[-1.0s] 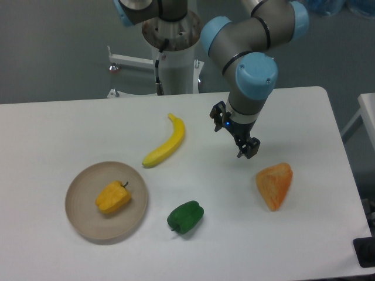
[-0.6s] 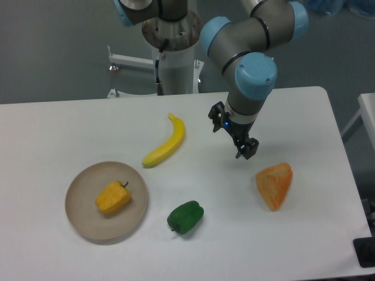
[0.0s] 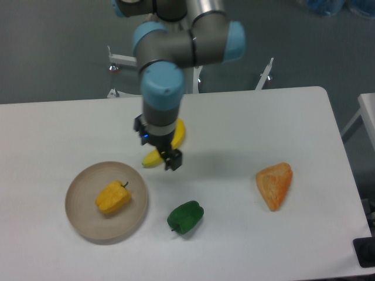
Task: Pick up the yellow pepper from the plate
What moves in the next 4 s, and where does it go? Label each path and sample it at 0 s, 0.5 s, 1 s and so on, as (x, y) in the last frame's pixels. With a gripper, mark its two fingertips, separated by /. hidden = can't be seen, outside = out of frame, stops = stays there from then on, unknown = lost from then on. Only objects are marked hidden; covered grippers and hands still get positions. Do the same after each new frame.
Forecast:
yellow pepper: (113, 197) (113, 197) (113, 197) (112, 199) (115, 194) (147, 173) (197, 144) (218, 139) (229, 135)
gripper: (171, 163)/(150, 140) (136, 191)/(112, 172) (131, 202)/(108, 182) (127, 206)/(106, 188) (118, 194)/(116, 192) (156, 172)/(154, 170) (212, 142)/(210, 140) (236, 136)/(233, 133) unknown

